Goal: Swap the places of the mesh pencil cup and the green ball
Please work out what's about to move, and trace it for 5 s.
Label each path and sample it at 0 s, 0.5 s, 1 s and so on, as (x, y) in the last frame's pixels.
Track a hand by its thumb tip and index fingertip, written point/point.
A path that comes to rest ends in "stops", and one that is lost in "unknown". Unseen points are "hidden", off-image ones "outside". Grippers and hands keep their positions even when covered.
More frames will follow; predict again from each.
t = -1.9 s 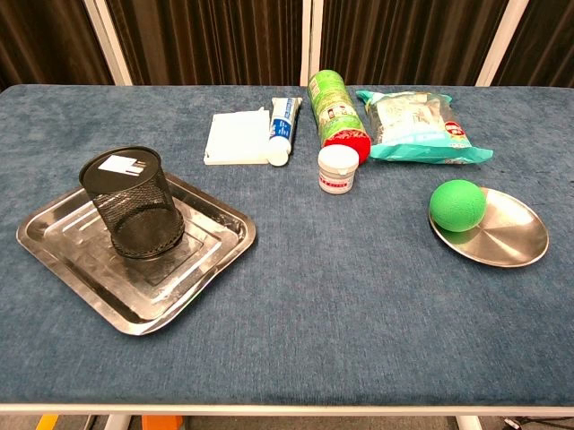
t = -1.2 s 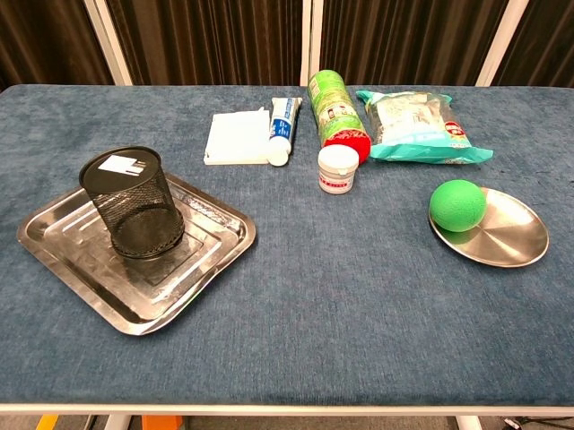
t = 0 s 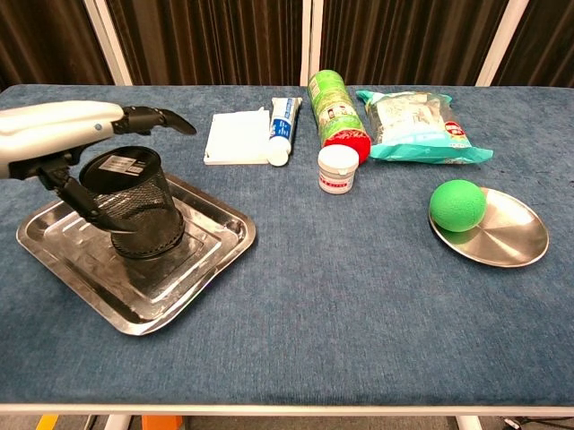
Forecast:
black mesh pencil cup: (133, 202) (134, 202) (161, 183) (253, 183) (321, 185) (333, 188) (332, 194) stops
left robot hand: (135, 229)/(195, 133) (149, 220)/(199, 165) (185, 198)/(200, 170) (278, 204)/(294, 176) (347, 207)/(362, 181) (359, 211)/(393, 166) (349, 214)/(411, 139) (248, 184)/(315, 79) outside outside outside
right robot hand: outside outside outside outside outside outside outside outside outside (512, 214)/(454, 121) (479, 238)/(428, 150)

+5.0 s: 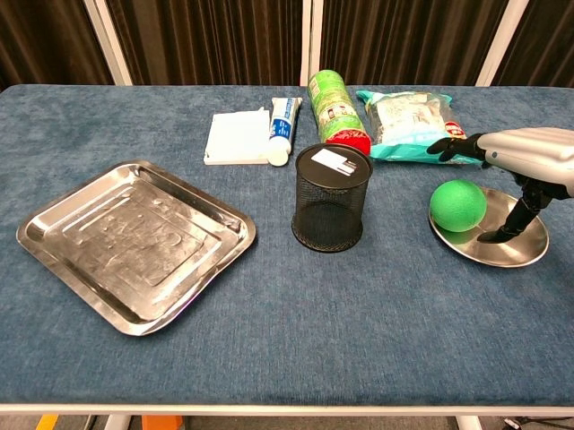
green ball: (457, 205) (457, 205) (461, 211) (467, 172) (418, 209) (350, 252) (309, 269) (306, 279) (301, 281) (297, 278) (297, 278)
right robot hand: (479, 238)/(428, 150) (470, 242)/(422, 161) (465, 236)/(435, 194) (470, 202)/(440, 156) (429, 245)/(383, 188) (364, 288)/(312, 233) (324, 302)/(274, 256) (324, 311)/(272, 268) (329, 316)/(261, 259) (354, 280)/(271, 195) (361, 225)/(279, 110)

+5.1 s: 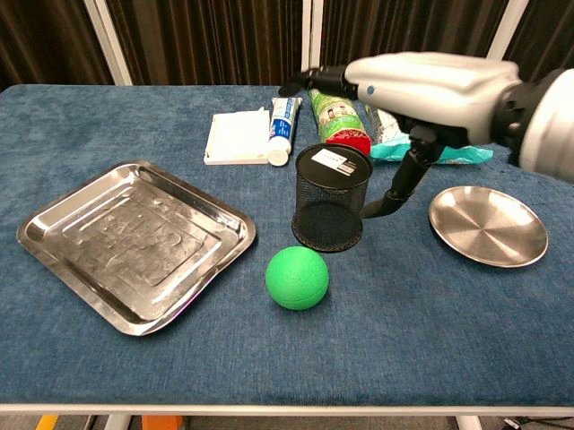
black mesh pencil cup: (331, 196) (331, 196) (333, 188) (375, 156) (502, 148) (510, 200) (496, 202) stops
left robot hand: outside outside outside outside outside outside outside outside (164, 296)/(258, 177) (264, 332)/(356, 231) (276, 322)/(360, 242)
right robot hand: (361, 213)/(280, 92) (348, 222)/(277, 129) (342, 203)/(287, 124) (387, 172)/(345, 106) (516, 166)/(475, 93) (524, 216)/(480, 146) (515, 218)/(464, 132) outside outside outside outside

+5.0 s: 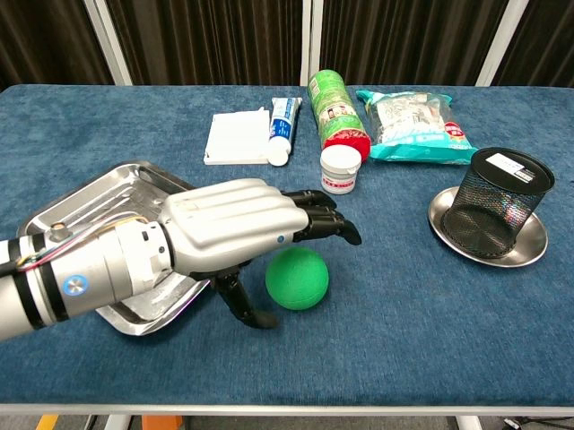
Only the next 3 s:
green ball: (297, 278) (292, 286) (259, 228) (180, 193) (162, 207) (131, 217) (104, 222)
left robot hand: (276, 322)/(360, 242) (290, 329)/(343, 281) (268, 268)/(302, 230) (195, 226)/(218, 193) (168, 232)/(195, 200) (96, 178)/(121, 116) outside

